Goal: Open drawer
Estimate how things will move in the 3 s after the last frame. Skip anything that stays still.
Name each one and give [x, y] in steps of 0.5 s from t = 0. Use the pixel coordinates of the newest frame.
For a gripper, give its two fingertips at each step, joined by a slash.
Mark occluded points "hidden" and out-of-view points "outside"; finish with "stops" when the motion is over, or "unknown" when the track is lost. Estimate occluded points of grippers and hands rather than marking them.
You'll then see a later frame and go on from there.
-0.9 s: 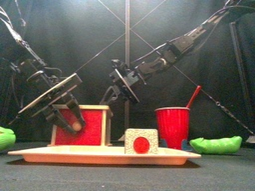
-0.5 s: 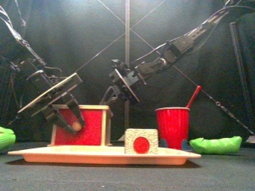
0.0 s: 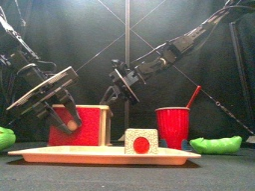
red wooden drawer with round knob: [76, 126] [74, 124] [71, 123] [70, 122] [68, 121] [64, 122] [64, 122]
left gripper: [70, 133]/[80, 125] [67, 131]/[79, 122] [65, 128]/[77, 119] [63, 127]/[76, 117] [62, 127]/[75, 116] [55, 127]/[71, 114] [51, 124]/[80, 100]

